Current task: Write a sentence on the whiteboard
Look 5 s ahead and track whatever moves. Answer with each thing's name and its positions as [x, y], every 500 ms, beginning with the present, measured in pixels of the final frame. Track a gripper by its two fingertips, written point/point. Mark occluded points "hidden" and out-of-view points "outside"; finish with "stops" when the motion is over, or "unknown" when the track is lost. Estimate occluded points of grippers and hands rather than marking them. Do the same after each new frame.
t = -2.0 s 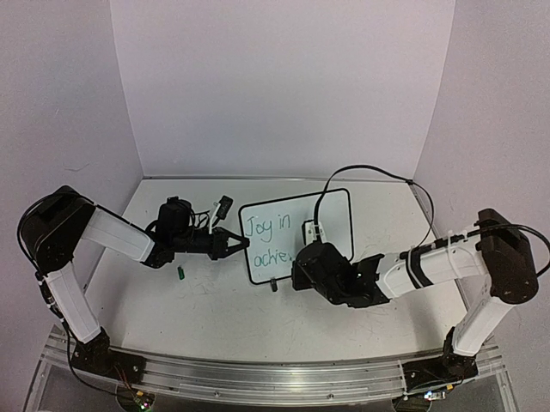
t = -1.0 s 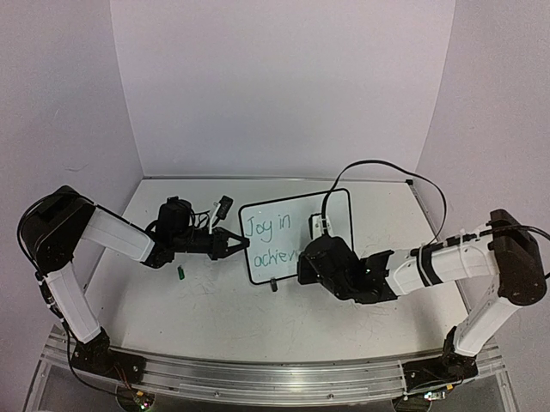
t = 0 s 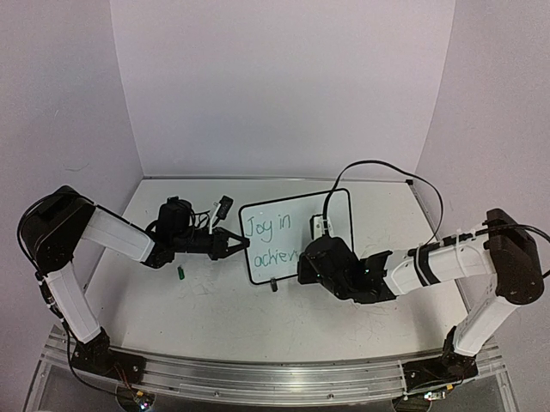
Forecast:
green marker: [303, 256] [305, 255] [305, 254] [304, 253] [303, 253] [304, 255] [304, 257] [306, 260] [309, 259] [322, 250] [320, 250]
right gripper: [301, 258]/[306, 254] [302, 257]/[308, 253] [302, 257]/[307, 253] [301, 256]/[307, 252] [301, 255]/[306, 251] [301, 258]/[306, 253] [302, 260]/[307, 256] [303, 263]/[308, 258] [307, 261]/[312, 257] [318, 252]/[323, 248] [317, 252]/[322, 247]

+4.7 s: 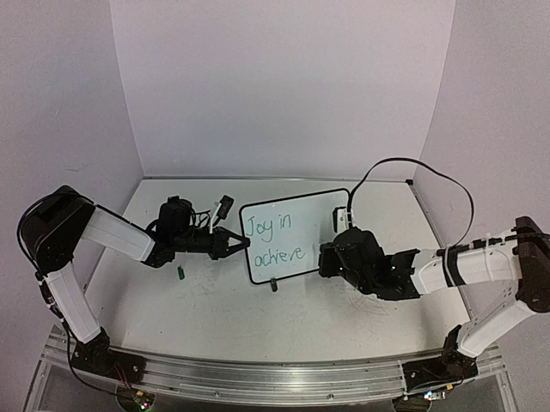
green marker: [325, 248] [318, 251] [314, 252] [314, 251] [314, 249] [313, 249] [313, 250] [313, 253] [313, 254] [312, 255] [311, 259]
right gripper: [321, 250]/[327, 245] [315, 253]/[320, 248] [312, 254]/[317, 249] [312, 253]/[318, 248] [311, 251]/[316, 247] [311, 251]/[316, 247] [310, 251]/[315, 247] [311, 255]/[316, 250] [311, 256]/[316, 252] [309, 257]/[315, 253] [308, 261]/[313, 257]

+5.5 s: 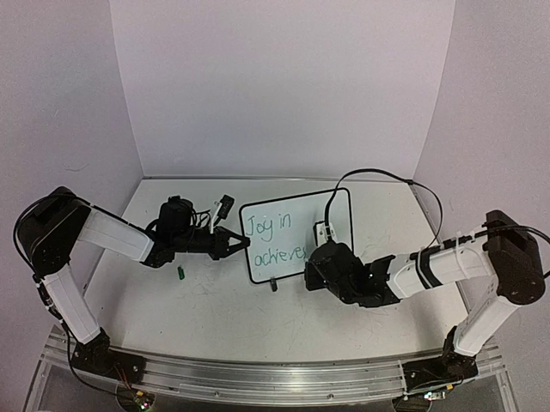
green marker: [309, 262] [308, 256] [312, 249] [312, 252] [312, 255] [312, 258] [312, 253] [313, 249] [315, 252] [317, 257] [321, 252]
right gripper: [307, 264]/[312, 260] [305, 258]/[310, 254] [309, 251]/[315, 247] [309, 255]/[315, 250] [309, 258]/[315, 253] [309, 261]/[315, 257] [309, 255]/[315, 251] [311, 251]/[317, 247] [313, 254]/[318, 250] [315, 260]/[320, 256] [319, 254]/[324, 250]

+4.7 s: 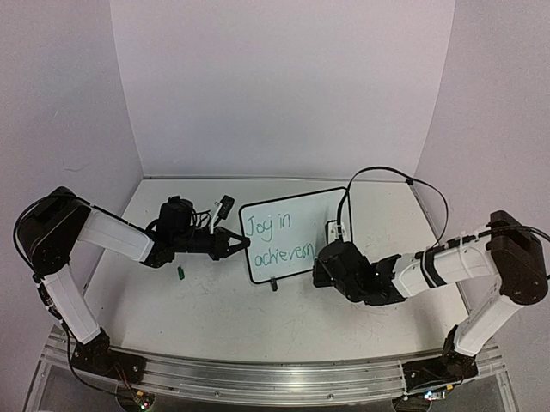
green marker: [318, 259] [323, 248] [322, 249] [323, 249] [324, 248] [325, 248] [324, 247] [322, 246] [325, 252] [330, 252] [332, 249]
right gripper: [315, 262]/[321, 257] [321, 250]/[326, 246] [320, 251]/[325, 247] [321, 251]/[326, 247] [322, 251]/[327, 247] [323, 251]/[328, 246] [322, 250]/[327, 246] [321, 249]/[326, 245] [323, 255]/[328, 251] [328, 254]/[333, 250] [330, 251]/[335, 247]

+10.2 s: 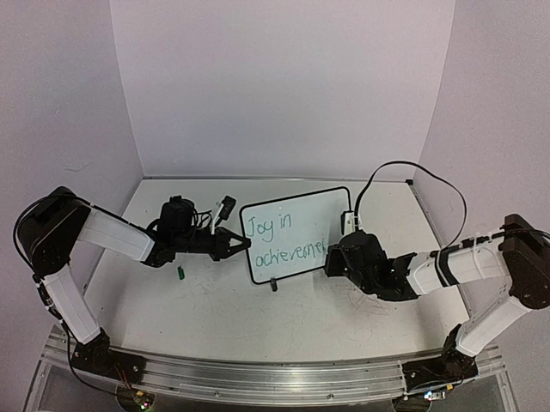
green marker: [330, 248] [332, 247] [334, 251] [338, 247] [340, 240] [338, 241] [339, 246] [339, 251] [342, 244] stops
right gripper: [328, 251]/[333, 246] [330, 250]/[335, 245] [332, 254]/[338, 249] [336, 250]/[341, 245] [338, 242]/[343, 238] [336, 243]/[341, 238] [337, 247]/[342, 243] [338, 253]/[343, 249] [339, 246]/[344, 242] stops

